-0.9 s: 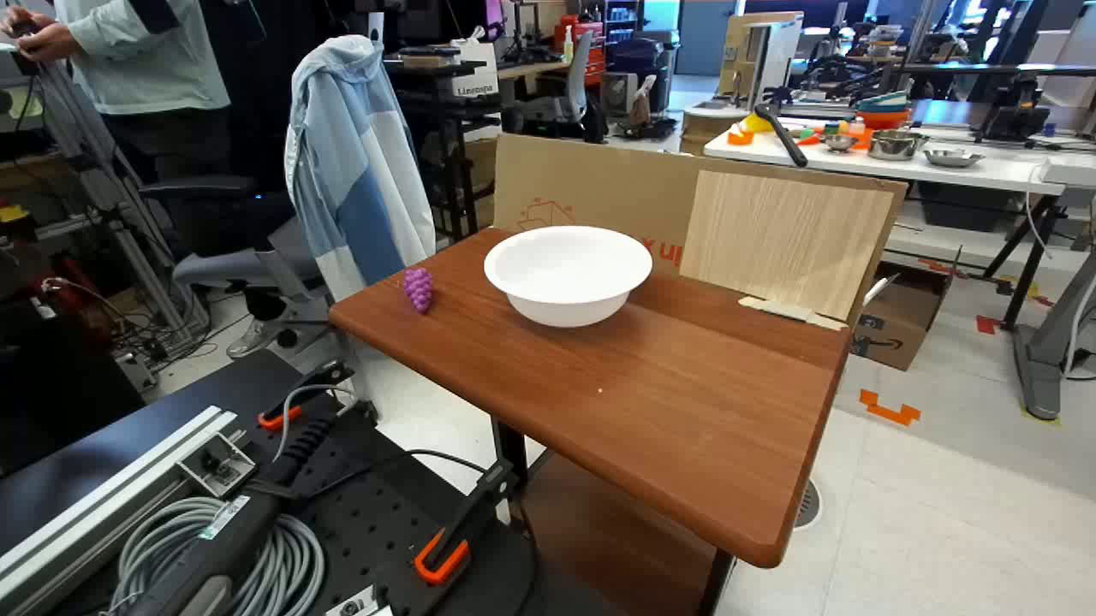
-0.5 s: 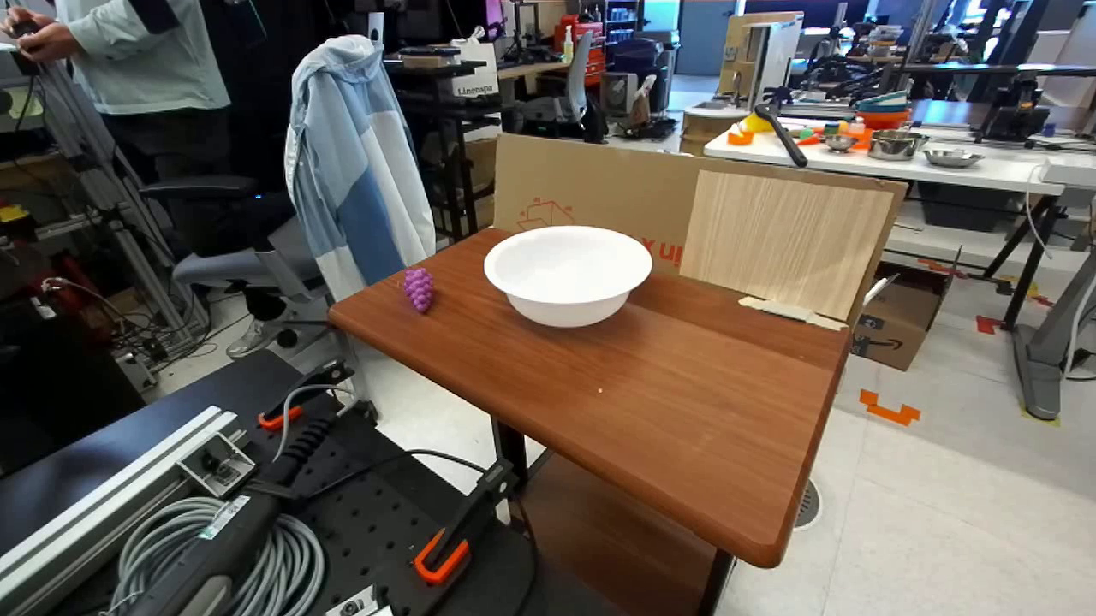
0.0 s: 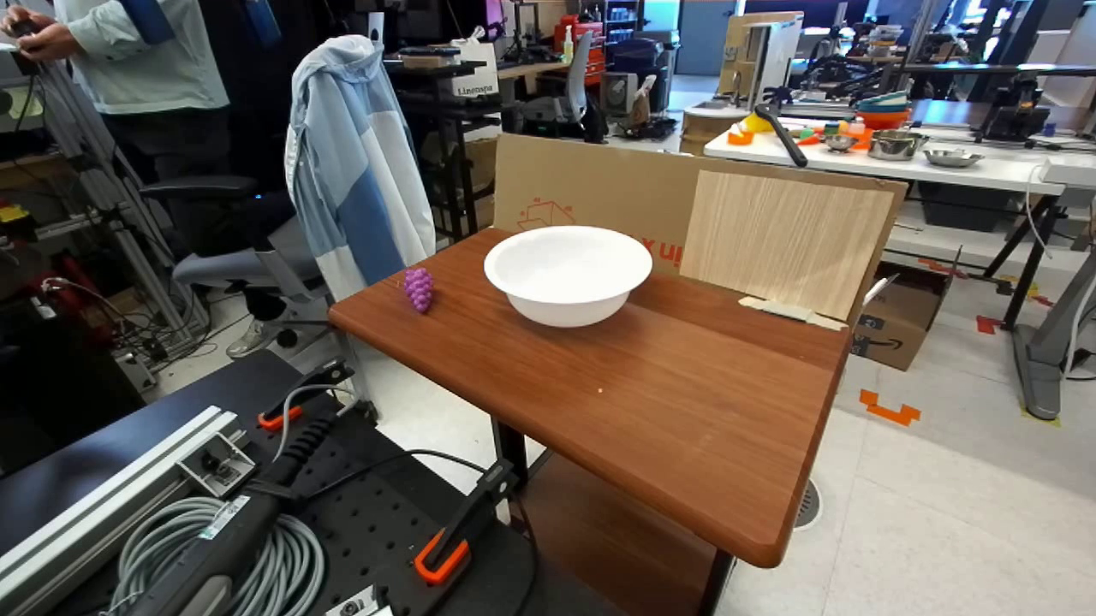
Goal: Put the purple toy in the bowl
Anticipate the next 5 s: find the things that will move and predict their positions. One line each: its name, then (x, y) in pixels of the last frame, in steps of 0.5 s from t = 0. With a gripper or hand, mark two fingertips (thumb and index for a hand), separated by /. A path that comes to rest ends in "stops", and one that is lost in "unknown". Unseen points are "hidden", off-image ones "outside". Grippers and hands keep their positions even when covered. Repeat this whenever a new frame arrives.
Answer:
gripper: (266, 40)/(168, 40) (309, 48)/(202, 48) (311, 84)/(183, 85) (316, 90)/(188, 90) (399, 132)/(303, 141) (461, 194)/(377, 196) (432, 147)/(340, 150) (444, 182)/(367, 183) (447, 239)/(380, 235) (446, 260)/(381, 254) (454, 290)/(392, 285)

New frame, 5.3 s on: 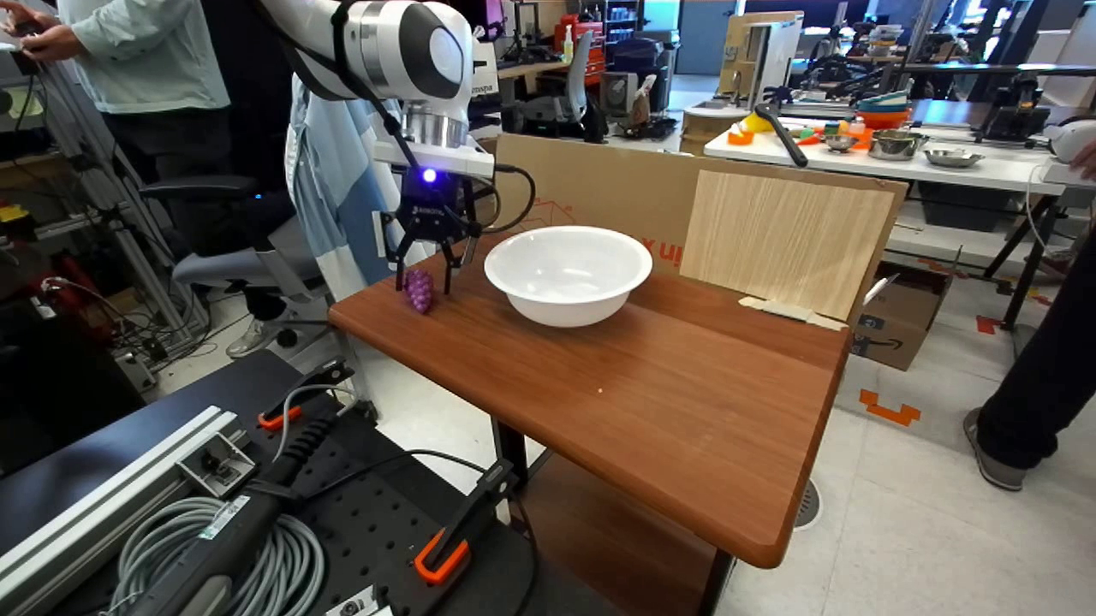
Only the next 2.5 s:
purple toy grapes: (418, 289) (414, 259) (477, 199) (545, 170) (570, 223) (570, 265)
hand of person in dark trousers on the left: outside (1038, 67)/(1026, 67) (1027, 65)/(1014, 65) (1021, 63)/(1008, 63) (1028, 55)/(1014, 57) (1026, 43)/(1012, 46)
hand of person in dark trousers on the right: (1072, 164)/(1082, 176) outside outside (1048, 100)/(1048, 115) stops
gripper: (447, 292)/(403, 289) (433, 266)/(405, 265) (449, 173)/(417, 172) (571, 163)/(537, 162) (587, 224)/(557, 220) (573, 207)/(518, 198)

